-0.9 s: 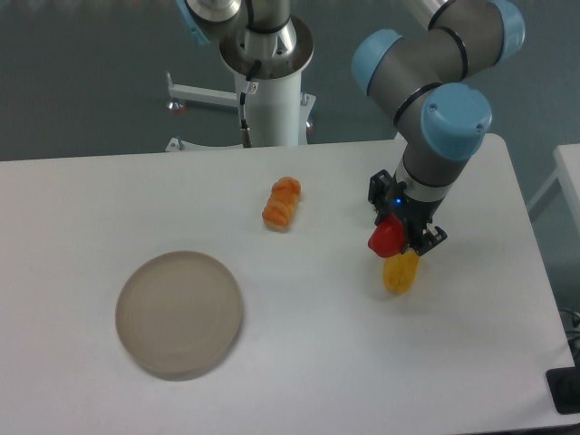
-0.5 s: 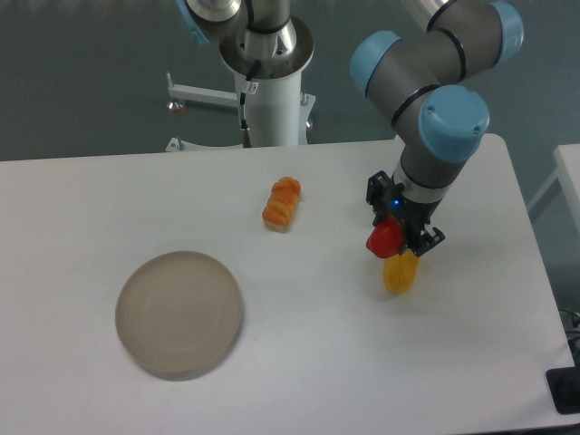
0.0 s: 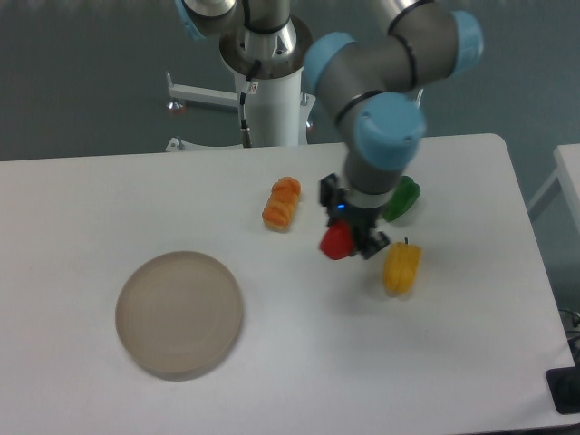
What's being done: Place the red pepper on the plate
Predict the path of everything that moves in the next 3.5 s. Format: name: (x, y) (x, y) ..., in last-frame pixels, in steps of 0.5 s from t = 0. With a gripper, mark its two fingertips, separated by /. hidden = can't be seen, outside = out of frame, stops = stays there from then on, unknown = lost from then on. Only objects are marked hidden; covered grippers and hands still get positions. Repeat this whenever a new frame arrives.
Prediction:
red bell pepper: (341, 239) (235, 273) (199, 296) (194, 301) stops
gripper: (350, 242)/(342, 231) (243, 274)/(235, 264) (202, 302)/(194, 292) (203, 319)/(175, 282) (260, 303)/(225, 268) (382, 266)/(345, 229) (404, 248)/(373, 209) (403, 248)/(373, 208)

